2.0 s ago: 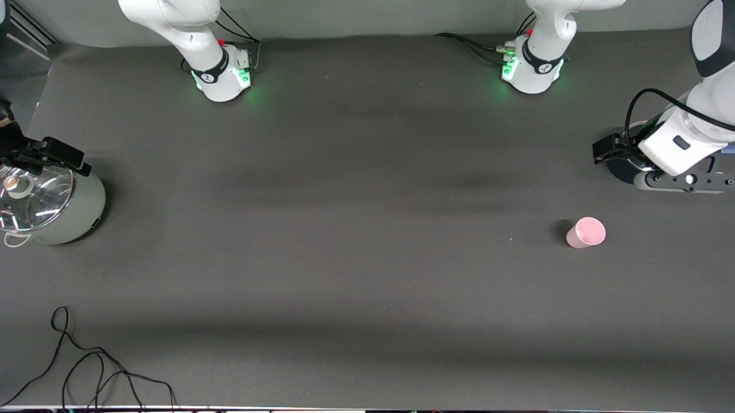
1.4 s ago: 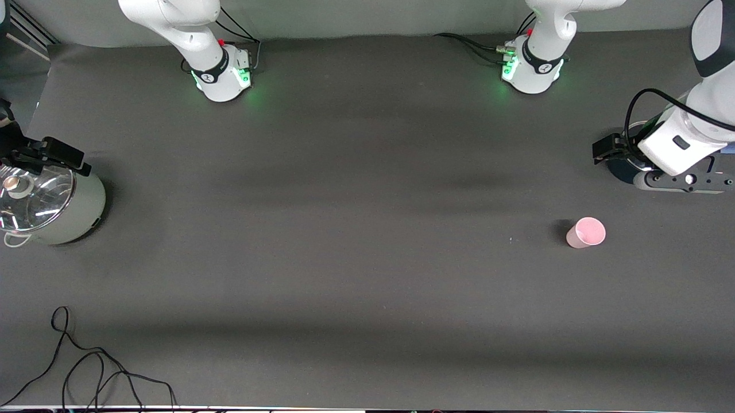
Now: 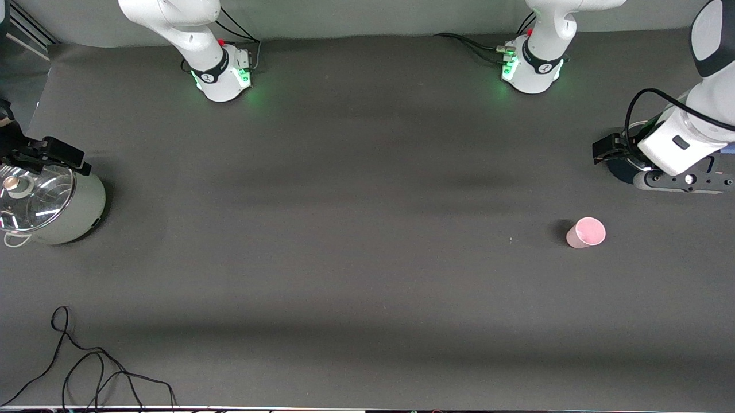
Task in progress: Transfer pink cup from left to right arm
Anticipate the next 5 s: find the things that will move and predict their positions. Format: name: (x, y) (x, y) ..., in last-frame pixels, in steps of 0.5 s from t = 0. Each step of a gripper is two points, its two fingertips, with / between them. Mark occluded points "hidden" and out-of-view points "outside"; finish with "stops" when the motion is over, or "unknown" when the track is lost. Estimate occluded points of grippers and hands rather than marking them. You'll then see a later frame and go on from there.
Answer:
robot's left gripper: (598, 160)/(645, 162) (599, 158)/(645, 160) (601, 157)/(648, 159) (606, 155)/(653, 158) (634, 152)/(679, 164) (670, 161)/(708, 184) (679, 177)/(706, 211) (666, 188)/(682, 224) (637, 199)/(644, 233) (612, 206)/(617, 237) (595, 212)/(600, 242)

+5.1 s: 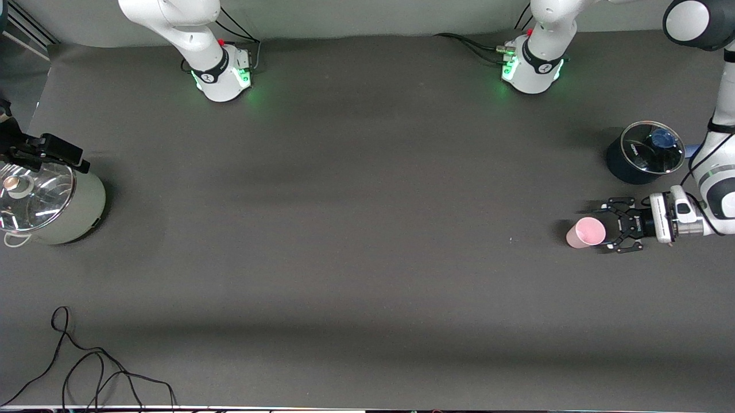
pink cup: (586, 233) (584, 233) (582, 233) (580, 235) (567, 256) (524, 290) (452, 282) (374, 245) (296, 208) (259, 191) (257, 190)
robot's left gripper: (592, 213)/(597, 243) (578, 219)/(583, 249) (569, 223)/(573, 252) (565, 229)/(568, 249) (556, 247)/(559, 270) (507, 278)/(513, 304) (431, 299)/(444, 324) (336, 273)/(356, 297) (263, 214)/(283, 237) (238, 187)/(255, 209) (241, 193)/(259, 215)
robot's right gripper: (42, 167)/(86, 169) (41, 167)/(86, 169) (41, 167)/(86, 169) (41, 167)/(86, 169) (41, 167)/(86, 169) (41, 167)/(86, 169) (41, 167)/(86, 168) (41, 167)/(86, 168) (42, 167)/(87, 168) (76, 169)/(122, 167) (148, 160)/(192, 164)

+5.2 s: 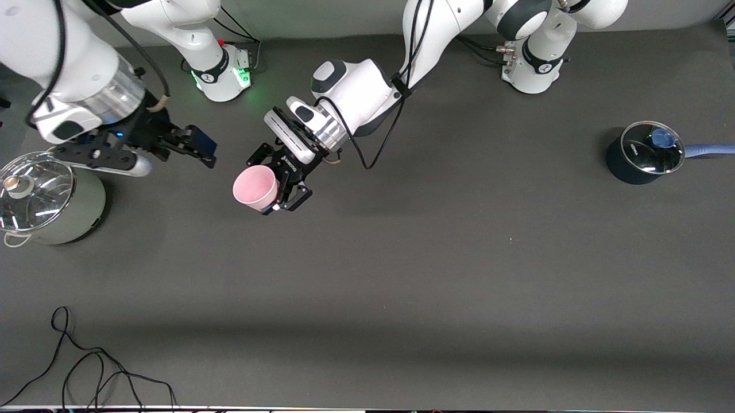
pink cup: (256, 189) (258, 192) (258, 192) (258, 191) (257, 191) (256, 195) (246, 201) (208, 215) (166, 223) (113, 240) (113, 266)
robot's left gripper: (242, 194)/(260, 215) (244, 196)/(262, 218) (244, 196)/(262, 218) (244, 196)/(262, 218) (243, 195)/(260, 217) (244, 195)/(266, 222) (243, 195)/(267, 227) (269, 203)/(289, 240) (375, 193)/(390, 238) (509, 174)/(526, 218) (603, 158)/(634, 193)
robot's right gripper: (169, 157)/(212, 164) (201, 171)/(241, 181) (212, 186)/(250, 196) (225, 190)/(245, 195) (240, 190)/(241, 191) (237, 192)/(239, 192) (233, 196)/(234, 196) (191, 213)/(192, 213) (149, 223)/(150, 223) (80, 240)/(82, 240) (89, 273)/(90, 273)

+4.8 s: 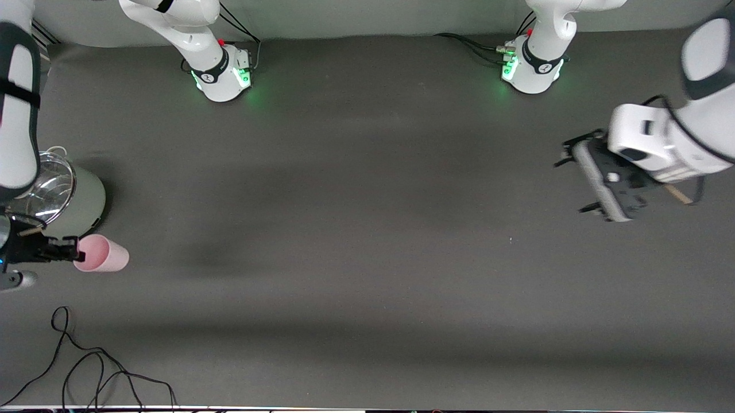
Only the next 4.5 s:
pink cup: (101, 254) (125, 279) (136, 278) (148, 278) (154, 278) stops
robot's left gripper: (563, 165)/(586, 206) (616, 149)/(656, 173) (595, 141)/(642, 147) (578, 139)/(624, 144) (605, 143)/(653, 145) (628, 159)/(679, 163) (629, 165)/(680, 170) stops
robot's right gripper: (81, 259)/(83, 259) (109, 282)/(110, 282) (132, 283)/(133, 282) (138, 283)/(139, 283) (130, 284)/(148, 281) (106, 278)/(137, 273) (83, 268)/(117, 262) (68, 233)/(107, 230) (76, 186)/(117, 187) (68, 173)/(109, 174)

